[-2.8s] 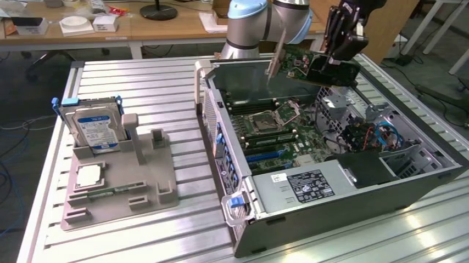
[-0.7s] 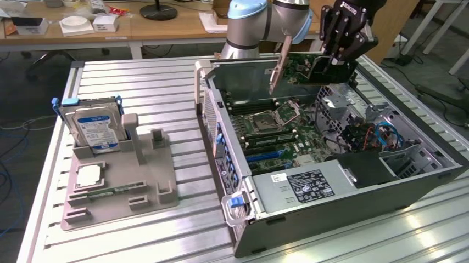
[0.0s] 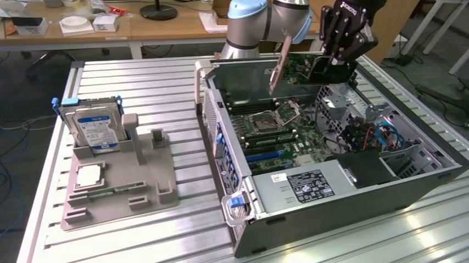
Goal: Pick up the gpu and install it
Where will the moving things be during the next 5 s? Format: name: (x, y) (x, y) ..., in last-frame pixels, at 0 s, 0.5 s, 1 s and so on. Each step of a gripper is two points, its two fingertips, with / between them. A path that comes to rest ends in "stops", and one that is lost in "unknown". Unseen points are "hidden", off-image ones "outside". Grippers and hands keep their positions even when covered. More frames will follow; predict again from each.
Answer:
graphics card: (314, 69) (314, 70) (313, 72) (311, 75) (308, 78) (304, 81) (302, 83) (300, 86) (296, 90) (293, 93) (289, 97)
gripper: (323, 70)/(327, 75) (322, 71)/(326, 76) (321, 73)/(326, 78) (320, 76)/(324, 81) (317, 78)/(321, 84) (312, 82)/(316, 88) (312, 84)/(315, 89) (312, 85)/(316, 90) (308, 88)/(312, 93) (302, 92)/(305, 97) (299, 96)/(303, 101)

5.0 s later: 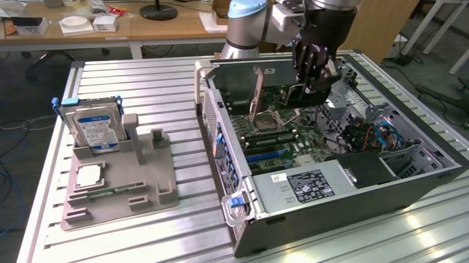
graphics card: (289, 97) (288, 100) (285, 103) (281, 107) (280, 112) (279, 116) (278, 121) (277, 123) (276, 126) (274, 129) (273, 132)
gripper: (299, 96)/(303, 101) (298, 99)/(302, 104) (295, 102)/(298, 108) (291, 105)/(295, 111) (293, 112)/(297, 117) (290, 116)/(293, 122) (288, 119)/(291, 125) (287, 122)/(290, 128) (284, 125)/(287, 131) (281, 128)/(284, 134) (280, 131)/(283, 137)

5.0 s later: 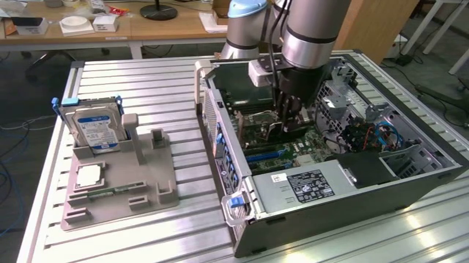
graphics card: (273, 132) (270, 135) (268, 137) (267, 138) stops
gripper: (280, 131)/(283, 137) (277, 133)/(280, 139) (276, 135)/(279, 141) (275, 136)/(278, 142) stops

